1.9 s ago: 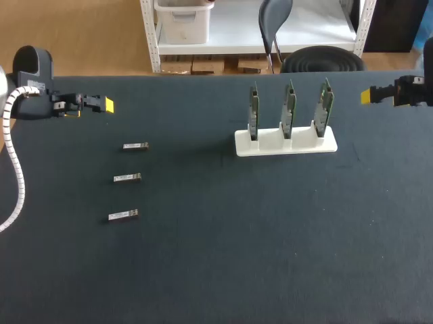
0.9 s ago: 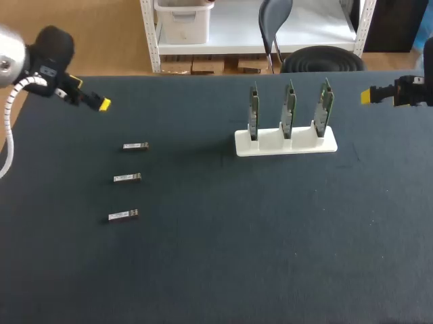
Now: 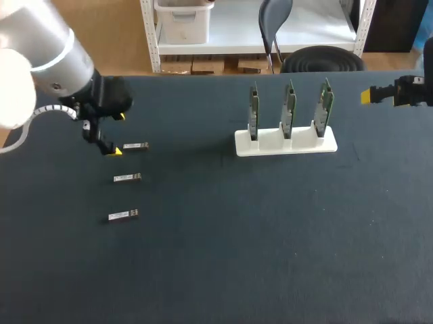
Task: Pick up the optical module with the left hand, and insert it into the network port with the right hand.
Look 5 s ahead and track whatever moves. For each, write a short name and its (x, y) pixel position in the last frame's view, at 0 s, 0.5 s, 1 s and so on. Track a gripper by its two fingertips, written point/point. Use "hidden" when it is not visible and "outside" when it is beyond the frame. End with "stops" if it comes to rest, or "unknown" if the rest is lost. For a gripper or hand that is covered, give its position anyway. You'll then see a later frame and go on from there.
silver optical module with white label: (135, 146) (135, 146) (135, 146) (135, 146) (136, 134) (138, 120) (144, 99) (172, 57) (205, 36) (240, 48) (256, 57)
robot's left gripper: (121, 120)/(118, 152) (127, 128)/(126, 157) (125, 133)/(126, 160) (126, 136)/(127, 161) (126, 141)/(127, 157) (126, 148)/(126, 152) (129, 94)/(132, 97) (153, 41)/(156, 43) (203, 49)/(205, 51) (244, 63)/(245, 66) (254, 68)/(255, 71)

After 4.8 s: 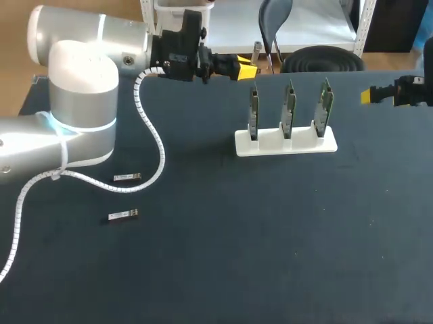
silver optical module with white label: (255, 56) (256, 57) (258, 61) (260, 66) stops
robot's left gripper: (253, 68)/(254, 71) (256, 70)/(257, 72) (258, 73)/(259, 75) (259, 78)/(259, 80) stops
robot's right gripper: (364, 100)/(394, 102) (364, 100)/(394, 102) (364, 100)/(394, 102) (364, 100)/(394, 102) (360, 90)/(390, 85) (330, 70)/(351, 52) (299, 74)/(306, 47) (283, 69)/(283, 48) (275, 69)/(267, 53) (266, 67)/(259, 51) (263, 69)/(258, 51)

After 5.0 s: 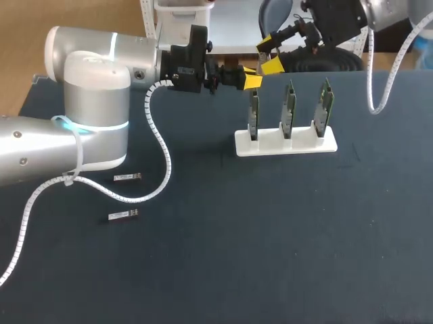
silver optical module with white label: (260, 66) (260, 66) (260, 68) (260, 70) (262, 72) (264, 73) (267, 74) (267, 75) (261, 76) (259, 79) (258, 82)
robot's left gripper: (259, 78)/(260, 80) (259, 78)/(260, 80) (259, 78)/(260, 81) (257, 75)/(261, 86) (244, 81)/(249, 104) (239, 84)/(244, 107) (239, 90)/(244, 112) stops
robot's right gripper: (263, 69)/(258, 51) (261, 68)/(257, 52) (260, 62)/(259, 59) (259, 63)/(258, 61) (262, 65)/(261, 62) (265, 67)/(264, 64) (266, 67)/(265, 64) (267, 67)/(266, 64) (261, 68)/(260, 65) (256, 72)/(256, 68) (257, 75)/(256, 72)

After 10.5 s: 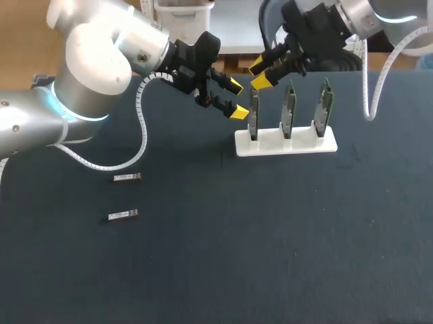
silver optical module with white label: (255, 90) (254, 96) stops
robot's right gripper: (254, 83)/(252, 72) (258, 81)/(254, 63) (253, 79)/(253, 78) (253, 84)/(253, 84) (254, 87)/(254, 86) (254, 89)/(254, 89) (253, 80)/(253, 80) (253, 84)/(253, 83) (252, 87)/(252, 87) (252, 82)/(252, 82) (276, 68)/(276, 68)

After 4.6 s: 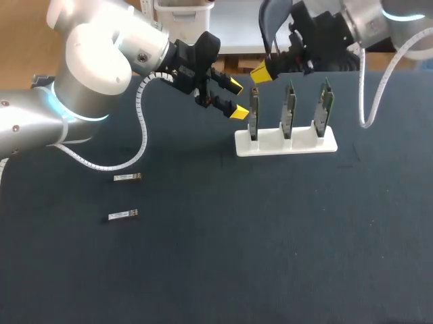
robot's left gripper: (240, 92)/(245, 114) (240, 92)/(245, 114) (240, 92)/(245, 114) (240, 92)/(245, 114) (240, 92)/(245, 114) (240, 92)/(245, 114) (225, 95)/(229, 120) (174, 109)/(179, 138) (135, 141)/(143, 173) (121, 157)/(125, 191) (114, 164)/(117, 196)
robot's right gripper: (253, 78)/(253, 78) (284, 69)/(284, 69) (306, 79)/(306, 79) (309, 82)/(309, 82) (308, 83)/(308, 83) (310, 89)/(305, 76) (311, 93)/(304, 73) stops

